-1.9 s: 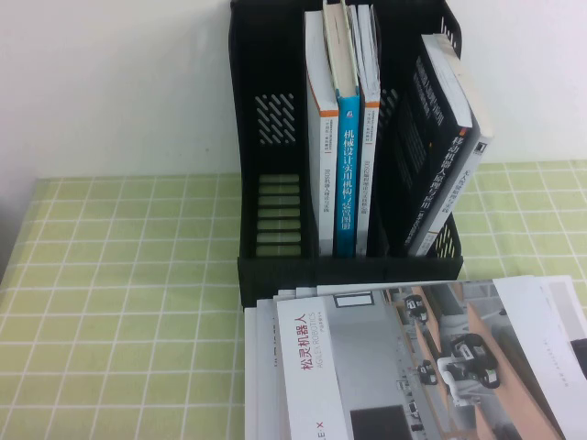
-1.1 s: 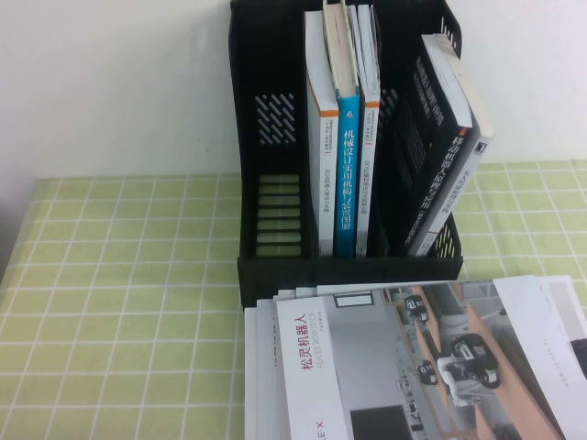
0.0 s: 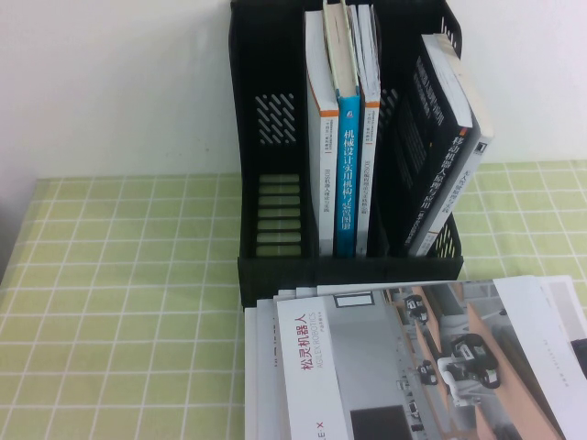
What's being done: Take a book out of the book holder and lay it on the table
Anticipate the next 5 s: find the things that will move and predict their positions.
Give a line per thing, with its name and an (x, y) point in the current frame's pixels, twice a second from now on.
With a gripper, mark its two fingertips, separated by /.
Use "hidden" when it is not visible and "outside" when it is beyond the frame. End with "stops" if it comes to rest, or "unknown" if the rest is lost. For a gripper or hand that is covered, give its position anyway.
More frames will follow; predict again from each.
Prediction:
white book with grey spine: (439, 146) (439, 146) (439, 146) (439, 146) (439, 146) (439, 146) (439, 146) (437, 146) (442, 132) (454, 110) (463, 106)
black book: (427, 143) (427, 143) (427, 143) (427, 143) (427, 143) (427, 143) (427, 143) (423, 143) (414, 143) (403, 142) (395, 142)
left gripper: outside outside outside (4, 202)/(16, 240) (269, 117)/(260, 170) (457, 50)/(427, 93) (467, 85)/(447, 122) (464, 98)/(451, 131) (448, 98)/(437, 129) (428, 97)/(418, 129) (392, 113)/(384, 145)
right gripper: outside outside outside outside outside (548, 160)/(543, 179) (493, 164)/(491, 180) (451, 175)/(447, 189) (447, 149)/(444, 164) (464, 96)/(463, 113) (473, 67)/(474, 86)

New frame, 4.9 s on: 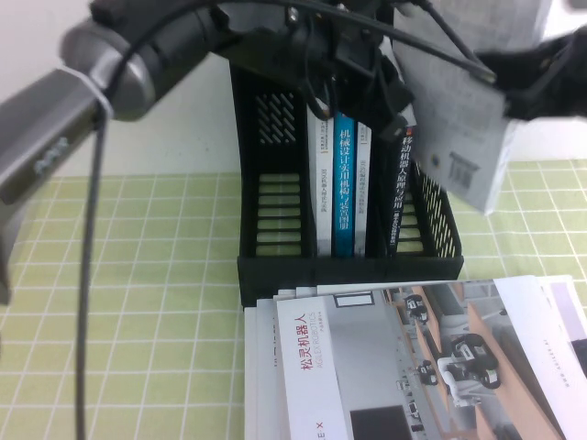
white book with grey spine: (464, 92) (459, 163) (453, 235) (448, 306) (447, 327) (446, 347) (446, 359) stops
left gripper: (412, 96)/(404, 128) (314, 180)/(308, 209) (216, 264)/(212, 290) (118, 347)/(116, 371) (118, 353)/(115, 377) (117, 359)/(114, 383) (116, 362)/(114, 387) outside (9, 380)/(17, 397) stops
right gripper: (477, 53)/(479, 71) (455, 124)/(456, 143) (433, 195)/(434, 214) (411, 266)/(411, 286) (413, 298)/(403, 324) (416, 331)/(395, 362) (455, 279)/(439, 310) (511, 171)/(512, 198) outside outside outside

